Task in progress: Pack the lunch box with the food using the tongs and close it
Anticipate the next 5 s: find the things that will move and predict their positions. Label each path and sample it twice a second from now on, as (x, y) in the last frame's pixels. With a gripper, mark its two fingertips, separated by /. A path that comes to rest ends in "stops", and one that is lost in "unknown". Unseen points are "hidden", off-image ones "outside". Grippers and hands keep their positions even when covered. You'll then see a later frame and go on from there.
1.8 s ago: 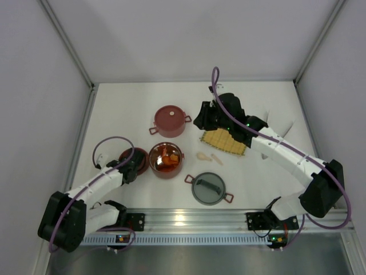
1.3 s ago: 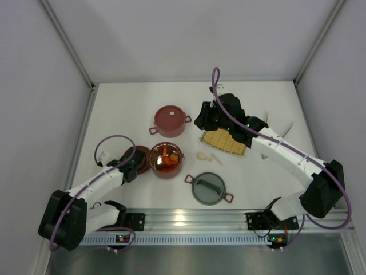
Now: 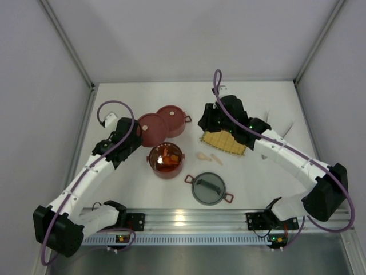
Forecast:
round dark red lid: (152, 130) (162, 152) (168, 156) (169, 154) (169, 152) stops
robot's left gripper: (137, 140)/(137, 140) (146, 158)/(146, 158) (151, 160)/(151, 160) (151, 159)/(151, 159) (151, 156)/(152, 156) (152, 154)/(153, 154) (151, 154)/(153, 154) (149, 154)/(153, 153) stops
robot's right gripper: (199, 123)/(203, 122) (203, 125)/(207, 125) (203, 128)/(207, 127) (195, 135)/(199, 135) (184, 146)/(187, 145) (175, 151)/(177, 150) (175, 149)/(177, 148) (177, 135)/(179, 135) (183, 149)/(185, 149) stops

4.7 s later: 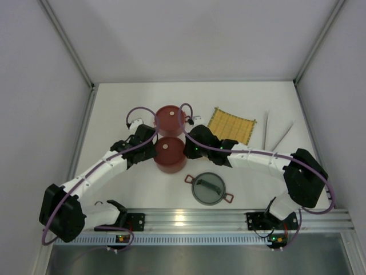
robot's left gripper: (148, 155)/(153, 153) (145, 156)/(153, 153) (146, 151)/(155, 148) (149, 154)/(157, 152) (150, 153)/(157, 151) (149, 153)/(157, 151) (149, 153)/(157, 150) (146, 150)/(156, 147) (145, 125)/(156, 120) (143, 124)/(152, 119) (148, 122)/(156, 118)
robot's right gripper: (184, 151)/(185, 151) (184, 151)/(185, 151) (184, 151)/(185, 151) (184, 151)/(186, 151) (182, 145)/(184, 144) (181, 149)/(182, 149) (180, 150)/(181, 150) (177, 129)/(179, 129) (187, 103)/(191, 103) (183, 107)/(187, 107) (181, 112)/(185, 112)

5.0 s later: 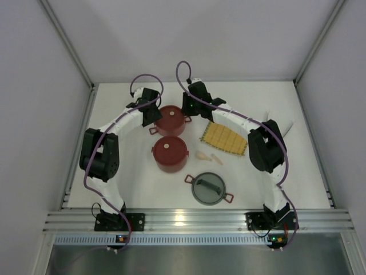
robot's left gripper: (148, 122)/(156, 118) (150, 120)/(158, 116) (150, 121)/(157, 117) (150, 119)/(157, 116) (153, 117)/(155, 116) (154, 118)/(156, 117) (154, 119)/(156, 118) (154, 116)/(156, 115) (153, 117)/(155, 117) stops
robot's right gripper: (181, 112)/(185, 112) (183, 119)/(186, 119) (182, 120)/(185, 120) (182, 120)/(184, 120) (182, 119)/(184, 119) (183, 118)/(184, 118) (184, 118)/(185, 118) (183, 127)/(183, 127) (183, 124)/(186, 123) (183, 100)/(187, 100) (179, 108)/(183, 107)

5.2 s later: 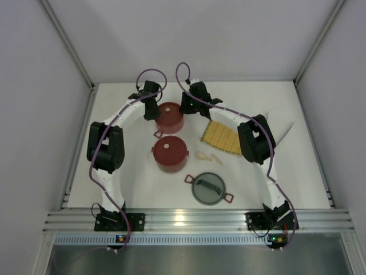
robot's left gripper: (153, 119)/(155, 118) (154, 114)/(161, 112) (158, 112)/(166, 109) (157, 111)/(169, 108) (154, 106)/(168, 101) (145, 110)/(158, 104) (147, 124)/(158, 118) stops
robot's right gripper: (180, 111)/(183, 111) (184, 118)/(187, 117) (182, 123)/(186, 123) (179, 131)/(184, 130) (181, 129)/(187, 128) (183, 106)/(188, 105) (179, 110)/(183, 110) (178, 113)/(182, 113) (179, 114)/(183, 114) (180, 109)/(184, 109) (187, 107)/(191, 106)

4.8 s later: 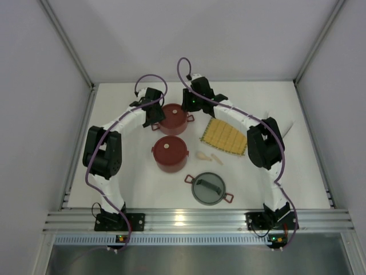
robot's left gripper: (149, 124)/(160, 119) (149, 124)/(160, 119) (149, 124)/(160, 119) (149, 123)/(160, 119) (150, 122)/(161, 118) (150, 122)/(161, 117) (154, 120)/(160, 118) (152, 122)/(162, 117) (155, 122)/(165, 117) (159, 122)/(168, 117) (160, 122)/(169, 116)
robot's right gripper: (182, 108)/(186, 107) (186, 111)/(192, 110) (184, 111)/(190, 111) (183, 114)/(188, 116) (184, 114)/(187, 115) (184, 113)/(187, 115) (184, 114)/(187, 115) (184, 114)/(187, 115) (185, 114)/(188, 115) stops

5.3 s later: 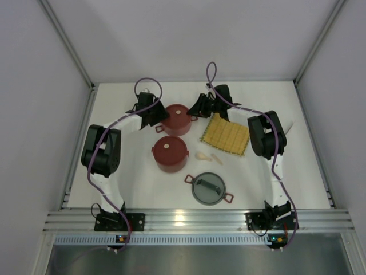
red lidded container with loop latches: (177, 120) (177, 121) (178, 121) (180, 120) (181, 119) (181, 119) (181, 118) (180, 115) (179, 109) (175, 111) (172, 116)
robot's left gripper: (160, 122)/(169, 116) (160, 128)/(169, 122) (164, 127)/(169, 123) (166, 124)/(169, 121) (166, 122)/(169, 119) (166, 121)/(169, 118) (166, 120)/(169, 118) (165, 117)/(168, 114) (163, 112)/(166, 109) (159, 109)/(163, 107) (151, 123)/(155, 120)
robot's right gripper: (188, 114)/(191, 115) (189, 114)/(191, 115) (190, 114)/(192, 116) (192, 113)/(194, 114) (192, 113)/(195, 114) (193, 113)/(195, 115) (192, 113)/(195, 115) (192, 110)/(194, 111) (191, 104)/(194, 105) (189, 101)/(192, 102) (182, 118)/(186, 119)

